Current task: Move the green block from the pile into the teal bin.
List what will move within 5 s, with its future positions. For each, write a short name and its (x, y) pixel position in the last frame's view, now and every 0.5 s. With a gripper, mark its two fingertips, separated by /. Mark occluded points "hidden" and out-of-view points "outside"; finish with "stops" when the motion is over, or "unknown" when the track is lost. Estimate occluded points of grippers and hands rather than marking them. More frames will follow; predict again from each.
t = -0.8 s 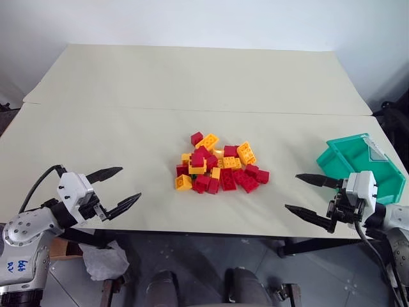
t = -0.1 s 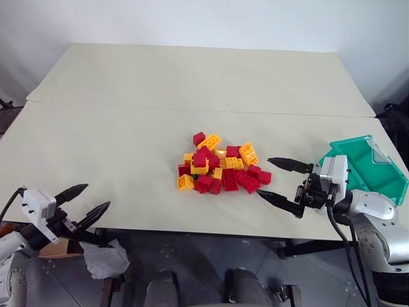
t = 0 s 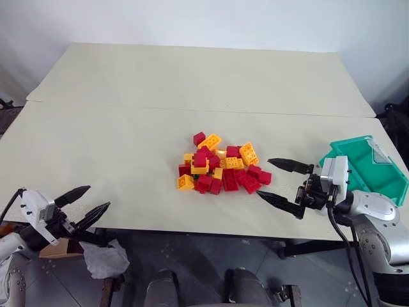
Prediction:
green block: (198, 171) (196, 171) (199, 169) (200, 168) (201, 168) (202, 168) (202, 168) (203, 168) (204, 168) (203, 164) (202, 157)
large yellow block: (199, 166) (197, 166) (197, 157) (194, 157) (189, 175) (189, 182) stops
square yellow block: (185, 182) (183, 183) (186, 183) (187, 183) (183, 189) (180, 193) stops
small yellow block: (189, 158) (187, 159) (189, 158) (191, 157) (191, 157) (181, 150) (179, 148) (180, 148) (181, 148) hidden hidden
small red block: (199, 160) (197, 160) hidden hidden (190, 143) stops
square red block: (215, 186) (213, 186) (216, 187) (217, 187) (218, 187) (218, 187) (219, 187) (219, 188) (220, 188) (220, 192) (220, 200)
left gripper: (90, 186)/(110, 203) (184, 185)/(184, 188) (196, 154)/(196, 156) (200, 138)/(199, 140) (194, 148)/(194, 150) (180, 147)/(179, 150) (141, 148)/(149, 164) (156, 145)/(163, 171) (190, 150)/(196, 173) (199, 151)/(206, 171) (201, 145)/(208, 163)
right gripper: (268, 160)/(256, 191) (282, 168)/(270, 196) (296, 182)/(280, 210) (301, 185)/(283, 214) (295, 180)/(277, 208) (291, 176)/(273, 205) (297, 177)/(279, 206) (298, 175)/(281, 205) (296, 174)/(279, 203) stops

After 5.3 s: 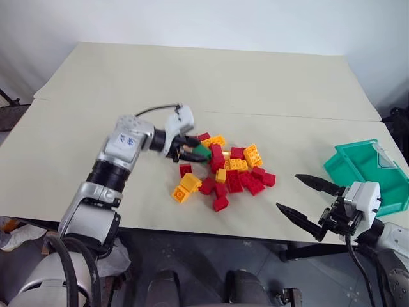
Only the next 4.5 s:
green block: (201, 153) (269, 156) (280, 175) (280, 174) (278, 174) (275, 172) (271, 169) hidden hidden hidden
small yellow block: hidden (187, 148) (181, 148) (180, 148) (179, 148) (177, 149) (174, 149) stops
left gripper: (202, 142)/(208, 159) (275, 145)/(273, 167) (285, 165)/(288, 189) (237, 156)/(240, 185) (170, 155)/(176, 183) (158, 165)/(164, 195) (172, 173)/(176, 205) (181, 169)/(186, 203) (189, 162)/(194, 196) (189, 155)/(196, 187)
right gripper: (295, 175)/(276, 203) (333, 182)/(305, 204) (348, 195)/(314, 214) (340, 187)/(311, 208) (330, 178)/(309, 202) (307, 168)/(292, 189) (282, 164)/(275, 177) (301, 164)/(298, 174) (340, 165)/(339, 172) (362, 161)/(364, 166)

